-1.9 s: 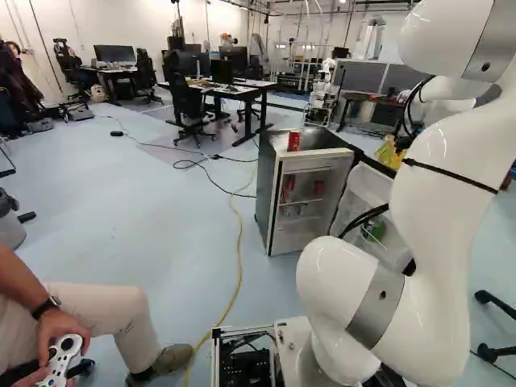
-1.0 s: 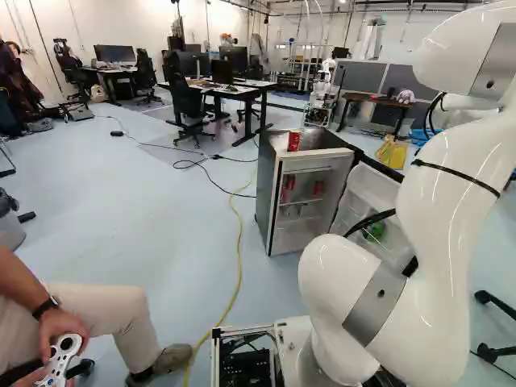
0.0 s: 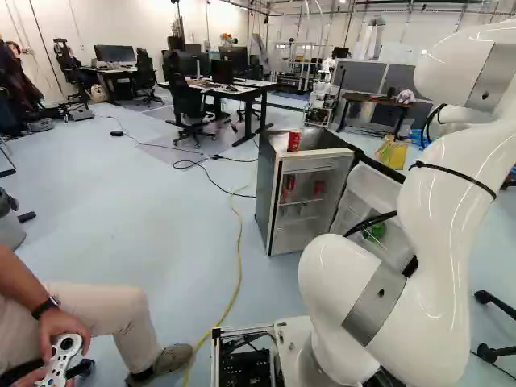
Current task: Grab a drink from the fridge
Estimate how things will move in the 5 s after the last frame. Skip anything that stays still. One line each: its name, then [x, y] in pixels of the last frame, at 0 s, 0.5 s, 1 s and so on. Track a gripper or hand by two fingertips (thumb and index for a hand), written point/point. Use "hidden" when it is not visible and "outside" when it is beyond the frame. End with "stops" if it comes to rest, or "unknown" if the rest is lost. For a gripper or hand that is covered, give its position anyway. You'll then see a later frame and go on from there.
black mini fridge door with white lining: [377, 220] [374, 221] [371, 221] [368, 222] [361, 223] [354, 224] [346, 224] [338, 224] [331, 224] [325, 224] [319, 222]
green soda can: [374, 231] [368, 230] [361, 230] [355, 230] [347, 228] [340, 226] [333, 224] hidden hidden hidden hidden
hand on the right: [47, 360]/[84, 353] [48, 358]/[84, 353] [48, 357]/[83, 353] [49, 356]/[83, 353] [50, 356]/[83, 353] [51, 355]/[83, 353] [52, 354]/[83, 353] stops
robot's right gripper: [412, 183]/[450, 199] [410, 187]/[448, 204] [405, 192]/[444, 210] [399, 198]/[439, 217] [393, 200]/[433, 220] [384, 202]/[424, 221] [374, 203]/[414, 221] [363, 204]/[403, 222] [352, 205]/[391, 221] [340, 202]/[378, 216] [328, 198]/[365, 209]

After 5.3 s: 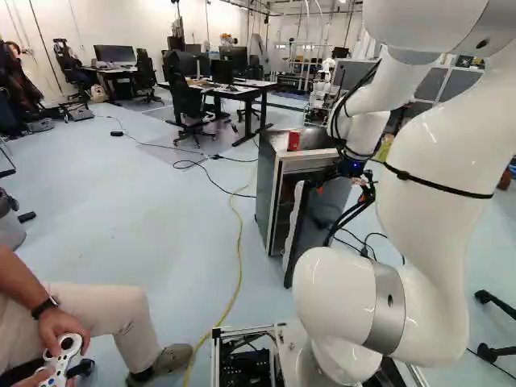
black mini fridge door with white lining: [317, 221] [315, 218] [315, 216] [314, 214] [314, 214] [314, 214] [314, 212] [314, 210] stops
robot's right gripper: [321, 194]/[356, 204] [311, 190]/[345, 197] [309, 188]/[343, 195] [310, 185]/[342, 192] [309, 186]/[341, 193] [310, 183]/[341, 189] [308, 180]/[339, 186] [306, 177]/[336, 183] [303, 175]/[333, 180] [301, 174]/[330, 179] [298, 173]/[327, 177]

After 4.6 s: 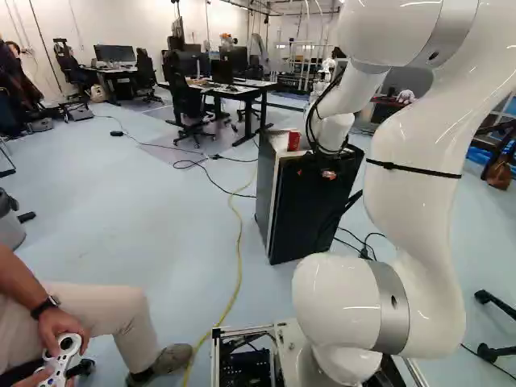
hand on the right: [55, 355]/[82, 353] [54, 355]/[82, 353] [50, 356]/[82, 353] [45, 357]/[81, 353] [44, 357]/[81, 353] [44, 357]/[81, 353] [46, 358]/[81, 353] [48, 358]/[81, 352] [50, 358]/[81, 352] [56, 355]/[81, 352] [56, 356]/[81, 352]
robot's right gripper: [300, 174]/[329, 179] [297, 173]/[326, 177] [295, 172]/[323, 176] [294, 173]/[323, 176] [295, 175]/[325, 179] [296, 170]/[327, 173] [295, 160]/[327, 161] [294, 146]/[325, 146] [291, 139]/[322, 139] [290, 136]/[321, 136] [286, 139]/[315, 139]

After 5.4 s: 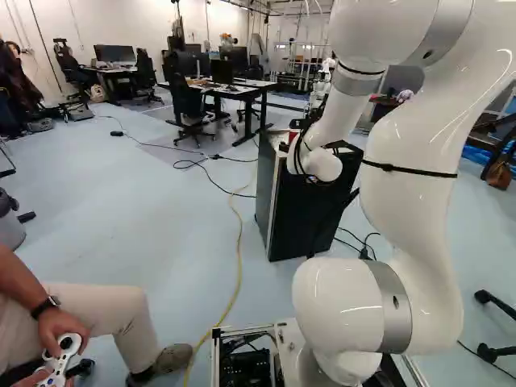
white game controller: [59, 362] [59, 362] [59, 362] [59, 362] [59, 362] [58, 362] [57, 363] [57, 363] [57, 363] [60, 368] [47, 363]
hand on the left: [49, 372]/[73, 381] [49, 372]/[73, 381] [49, 372]/[73, 381] [47, 377]/[73, 382] [45, 383]/[72, 382] [46, 383]/[72, 383] [46, 382]/[72, 383] [46, 382]/[72, 383] [54, 382]/[74, 382] [48, 385]/[73, 385] [46, 379]/[62, 382]
hand on the right: [57, 356]/[81, 352] [55, 356]/[81, 353] [54, 356]/[82, 353] [55, 356]/[83, 353] [56, 356]/[83, 353] [55, 356]/[83, 353] [54, 356]/[82, 353] [53, 356]/[82, 353] [53, 356]/[82, 353] [69, 360]/[85, 356] [54, 353]/[71, 350]
robot's right gripper: [283, 143]/[312, 143] [281, 141]/[309, 141] [280, 139]/[306, 138] [279, 138]/[305, 137] [279, 138]/[305, 137] [280, 137]/[302, 137] [286, 136]/[296, 136] [286, 133]/[296, 132] stops

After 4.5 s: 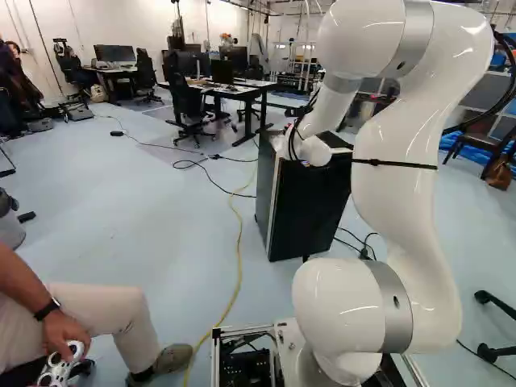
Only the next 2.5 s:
white game controller: [60, 368] [47, 363] [39, 360] hidden hidden hidden
hand on the left: [48, 385]/[73, 385] [46, 379]/[62, 382] [44, 375]/[55, 379] outside outside outside
hand on the right: [69, 360]/[85, 356] [54, 353]/[71, 350] [46, 348]/[62, 347] outside outside outside
robot's right gripper: [287, 128]/[297, 128] [285, 129]/[296, 129] [282, 133]/[293, 133] [279, 142]/[291, 142] [277, 155]/[290, 155] [276, 166]/[289, 166]

